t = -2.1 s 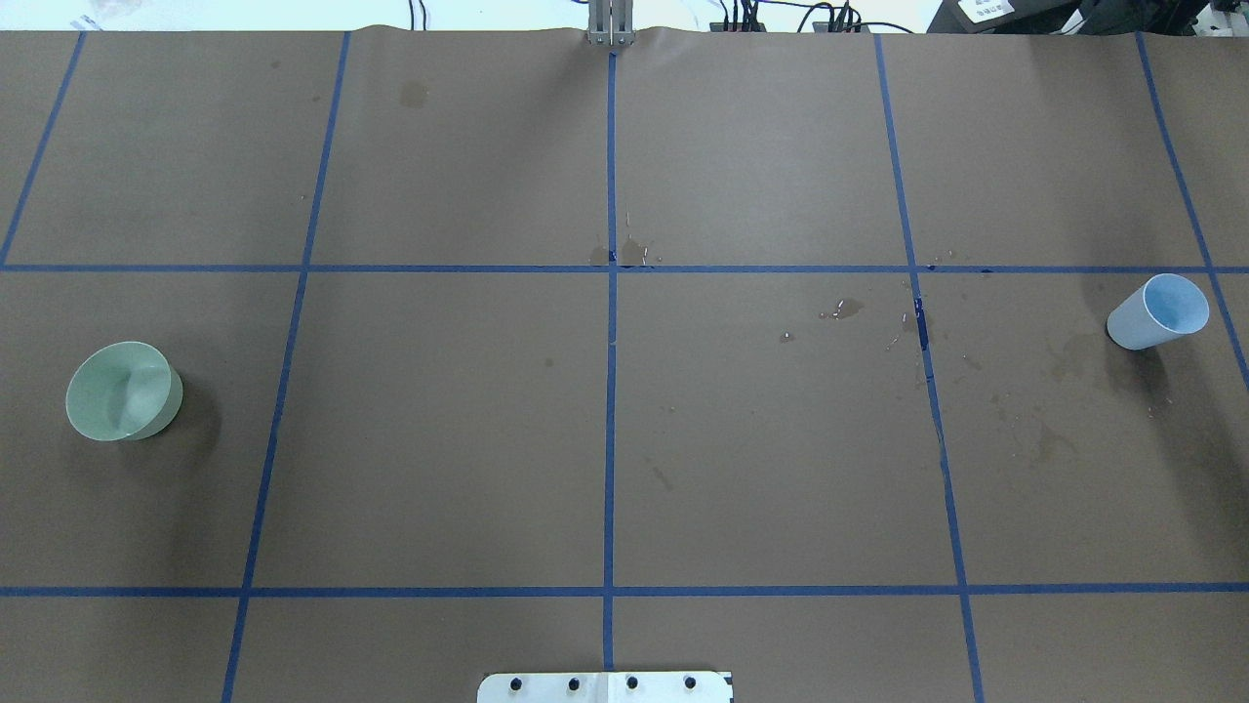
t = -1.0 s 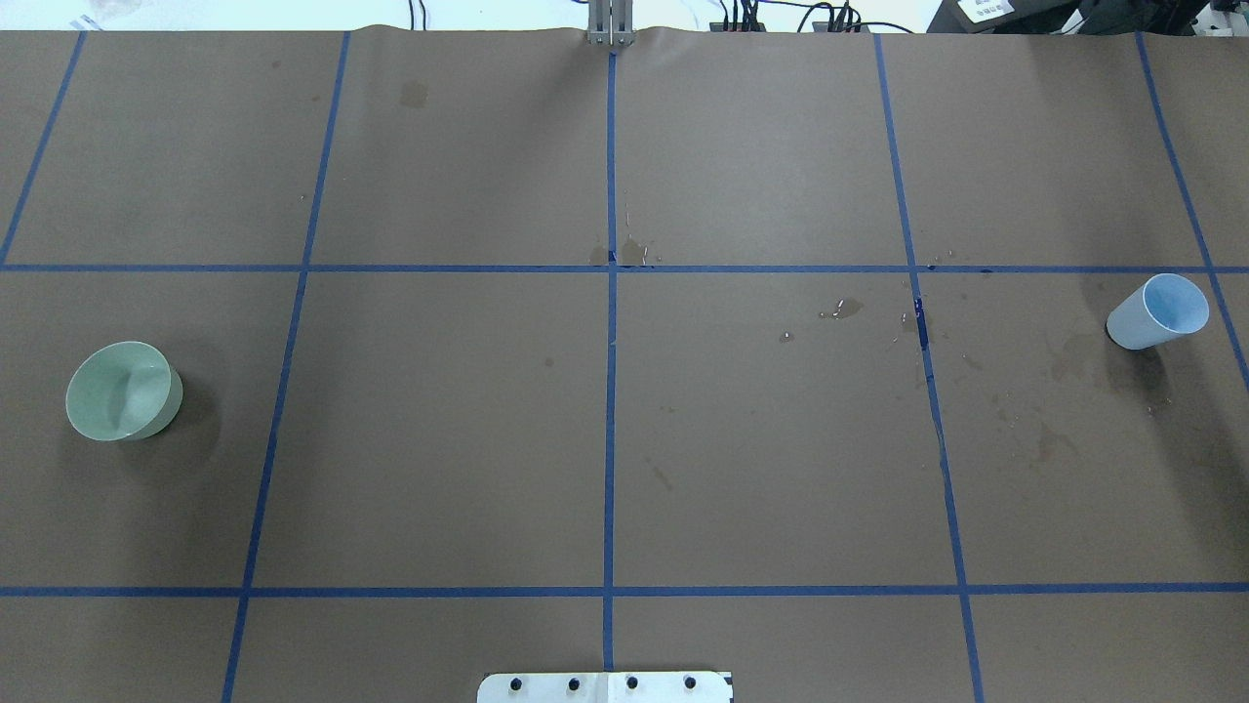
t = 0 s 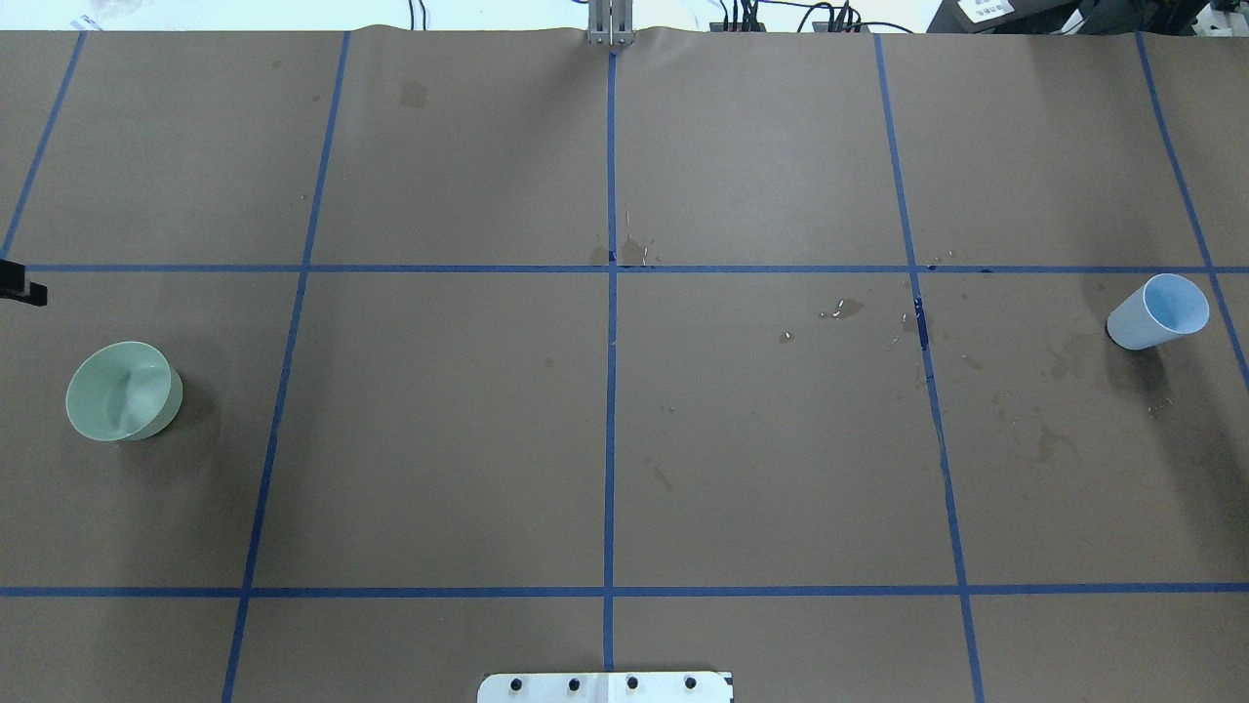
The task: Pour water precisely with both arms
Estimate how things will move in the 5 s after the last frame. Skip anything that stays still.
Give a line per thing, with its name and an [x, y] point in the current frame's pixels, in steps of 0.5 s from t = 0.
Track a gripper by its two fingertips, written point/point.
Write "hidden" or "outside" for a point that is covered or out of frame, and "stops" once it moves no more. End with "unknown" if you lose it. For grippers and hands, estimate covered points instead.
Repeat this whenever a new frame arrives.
pale green bowl: [123, 391] [123, 391] [123, 391] [124, 394] [138, 405] [196, 382] [391, 307] [503, 316] [611, 324] stops
robot's left gripper: outside/[39, 298] [35, 362]/[106, 354] [48, 389]/[118, 383] [60, 406]/[112, 402] [103, 421]/[105, 421] [145, 396]/[148, 396] [348, 333]/[350, 332] [519, 348]/[521, 347] [568, 350]/[571, 349] [574, 350]/[576, 349] [564, 356]/[587, 343]

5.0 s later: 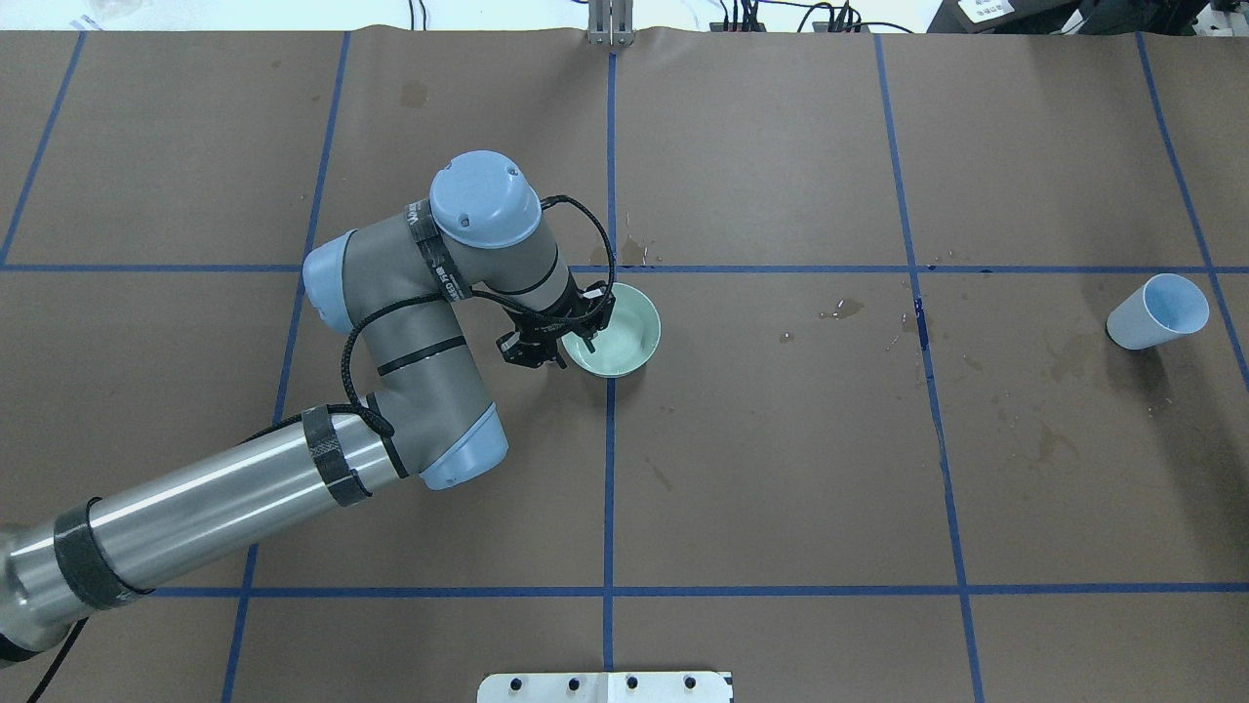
robot's left gripper: [564, 356]/[586, 344] [543, 324]/[606, 286] [521, 294]/[586, 252] [512, 296]/[578, 253] [509, 300]/[575, 258] [508, 302]/[575, 260] [508, 306]/[575, 264] [506, 310]/[572, 269] [500, 314]/[566, 274] [491, 322]/[557, 285] [486, 325]/[552, 289]
robot's right gripper: outside outside outside outside outside [1189, 367]/outside [1140, 361]/[1225, 380] [1115, 350]/[1198, 366] [1110, 337]/[1191, 354] [1104, 327]/[1184, 343] [1106, 326]/[1186, 341]

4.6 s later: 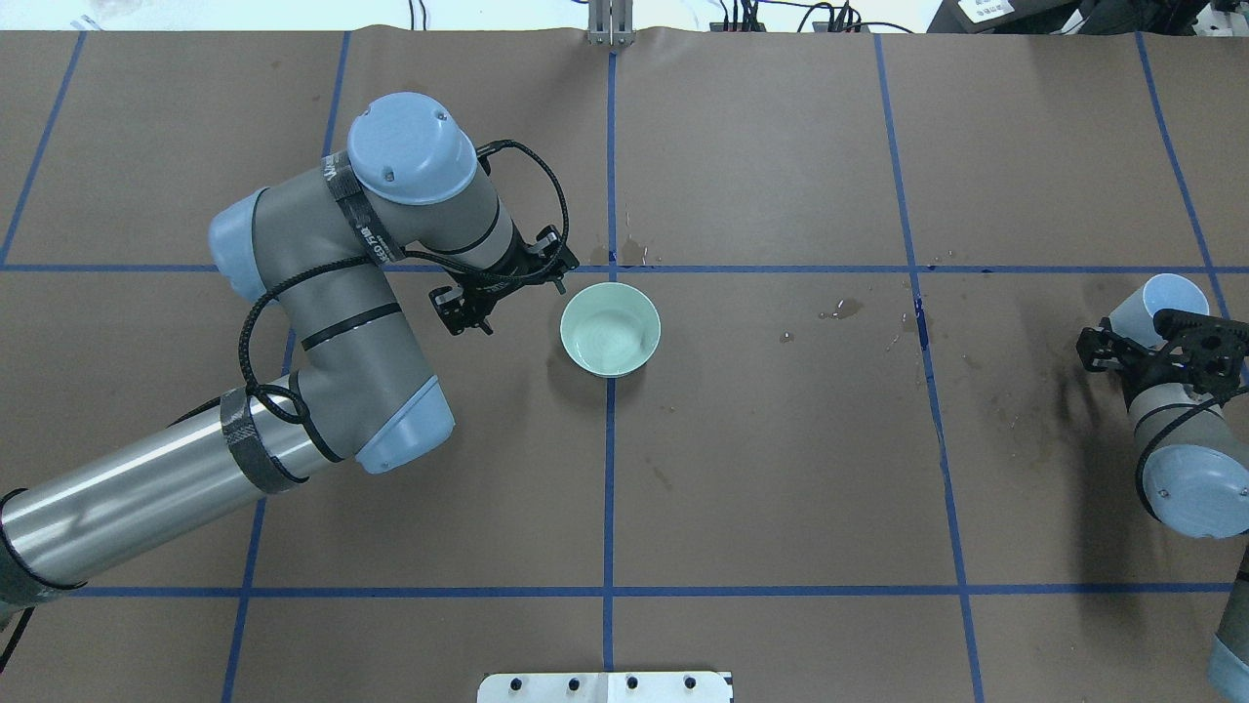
light blue cup: [1159, 311] [1159, 311] [1159, 309] [1159, 305] [1157, 297] [1148, 273] [1099, 224] [962, 195] [833, 221] [748, 277] [701, 308]
robot's left gripper: [490, 323]/[556, 286] [486, 325]/[552, 289] [486, 326]/[552, 291] [486, 326]/[551, 291] [485, 327]/[551, 291] [486, 326]/[551, 291] [443, 310]/[513, 281] [319, 253]/[395, 241] [194, 225]/[275, 229] [148, 203]/[232, 215] [102, 200]/[188, 217]
robot's right gripper: [1104, 326]/[1184, 342] [1107, 325]/[1186, 341] [1118, 321]/[1199, 337] [1111, 311]/[1190, 328] [1104, 302]/[1176, 317] [1107, 283]/[1164, 293] [1056, 241]/[1114, 239] [911, 224]/[961, 199] [788, 255]/[826, 219] [724, 325]/[757, 287] [676, 354]/[710, 314]

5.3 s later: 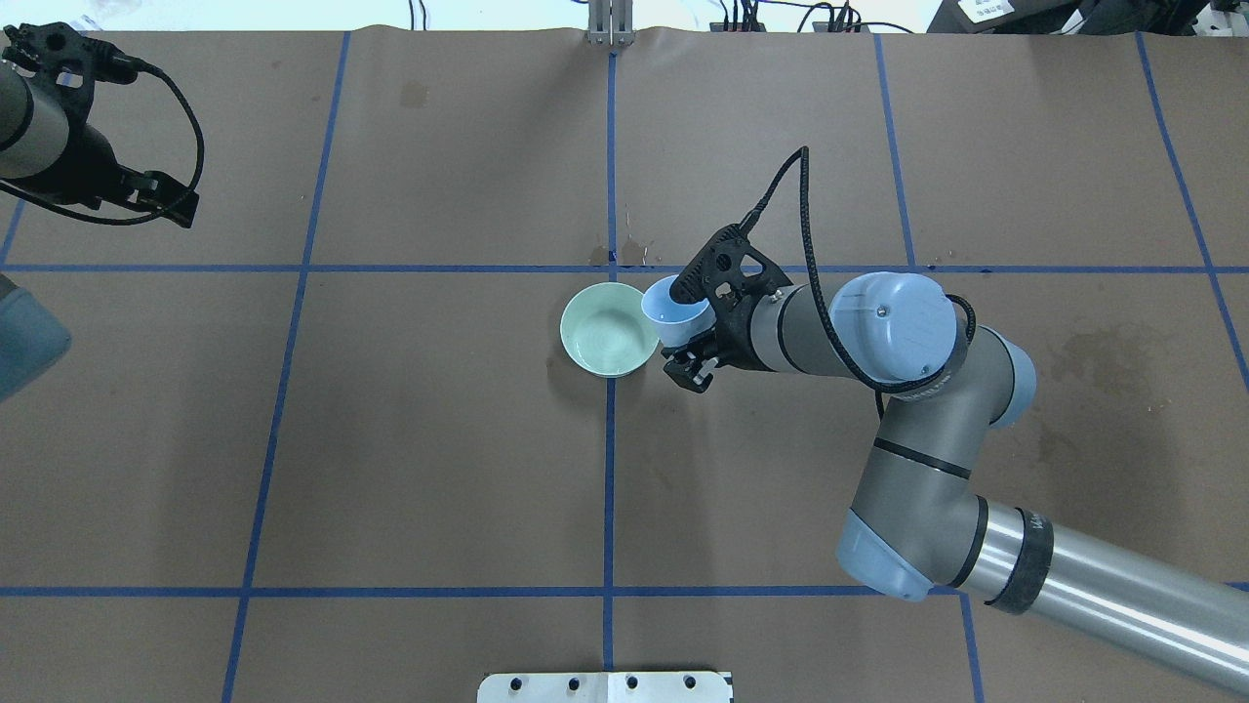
light blue cup: [679, 314] [664, 330] [656, 344] [657, 351] [661, 357] [653, 357] hidden hidden hidden [656, 307] [764, 240]
robot's right gripper: [666, 356]/[699, 315] [650, 366]/[682, 322] [648, 382]/[679, 339] [646, 384]/[678, 339] [655, 390]/[685, 346] [652, 389]/[682, 343] [644, 384]/[676, 338] [653, 386]/[684, 340] [643, 377]/[676, 332] [642, 338]/[681, 300] [710, 263]/[758, 236]

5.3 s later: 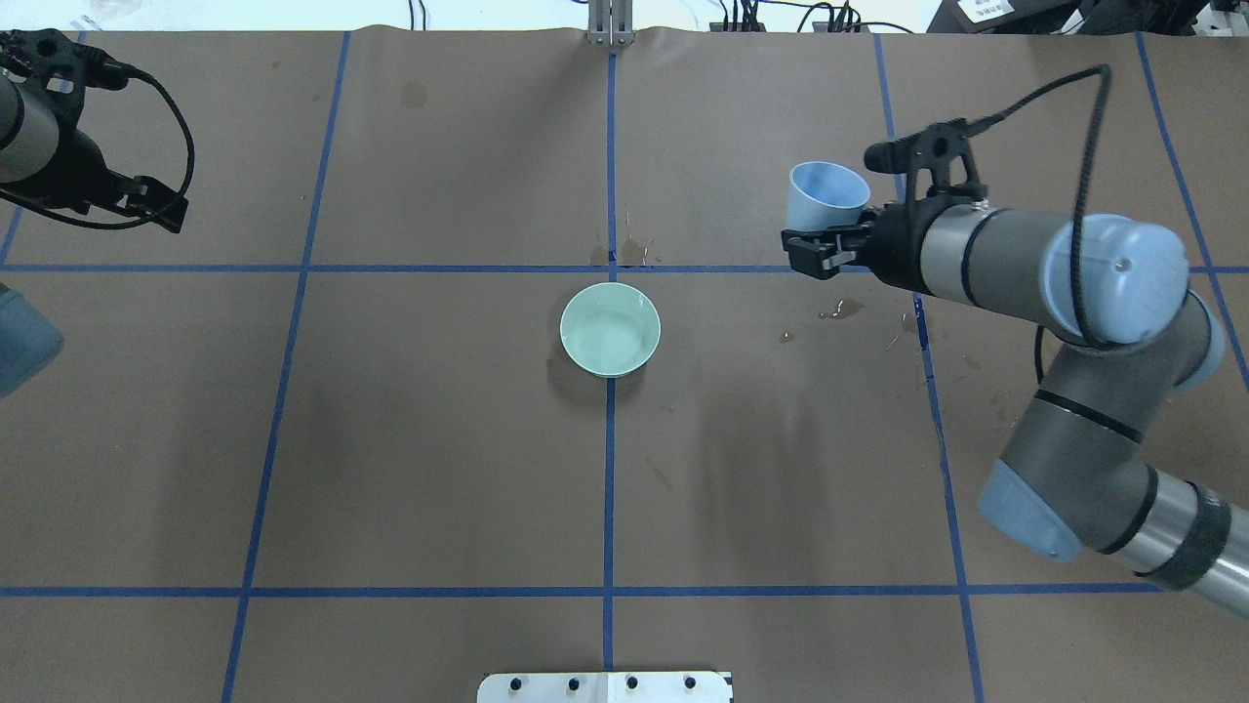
light blue cup: [825, 203] [978, 234] [1130, 264] [1197, 295] [1158, 324] [1136, 339] [1132, 343] stops
robot's left gripper: [86, 205]/[173, 223] [87, 202]/[174, 220] [92, 201]/[179, 218] [97, 204]/[184, 220] [97, 206]/[184, 222] [97, 206]/[184, 222] [97, 206]/[185, 222] [97, 206]/[185, 222] [98, 205]/[185, 222] [107, 204]/[194, 221] [232, 240]/[315, 247]
robot's right gripper: [792, 241]/[842, 222] [1017, 251]/[1072, 240] [1154, 274]/[1214, 275] [1151, 305]/[1208, 305] [1099, 338]/[1152, 335] [1091, 349]/[1144, 344] [1088, 352]/[1159, 345] [1092, 354]/[1162, 346] [1111, 363]/[1183, 349] [1163, 342]/[1235, 320] outside

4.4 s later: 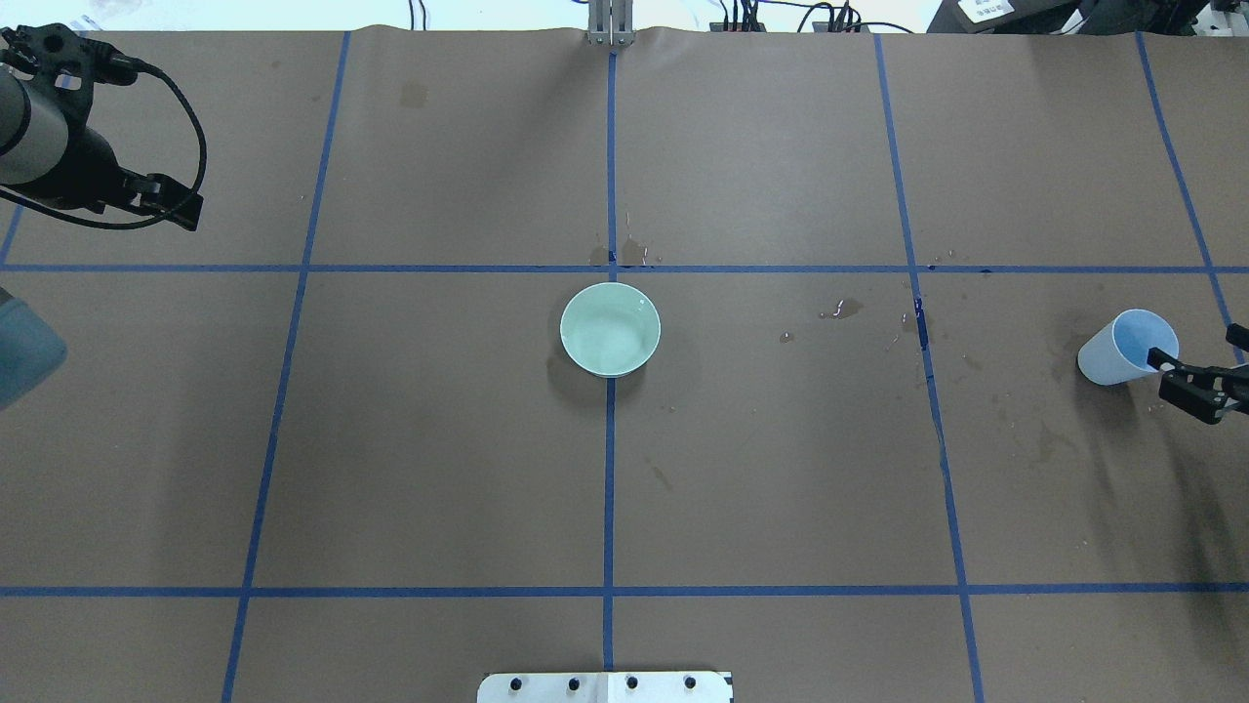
pale green bowl: [611, 328] [611, 328] [611, 328] [611, 328] [611, 328] [611, 328] [611, 322] [590, 297] [453, 245] [209, 320] [100, 377]
robot's left gripper: [103, 204]/[190, 221] [201, 230]/[285, 241] [361, 280]/[436, 272] [488, 317]/[557, 300] [526, 337]/[592, 321] [541, 347]/[593, 334] [566, 345]/[578, 341] [560, 310]/[562, 309] [402, 261]/[404, 260] [164, 325]/[166, 324] [19, 406]/[21, 406]
robot's right gripper: [1149, 352]/[1222, 331] [1239, 272]/outside outside outside stops

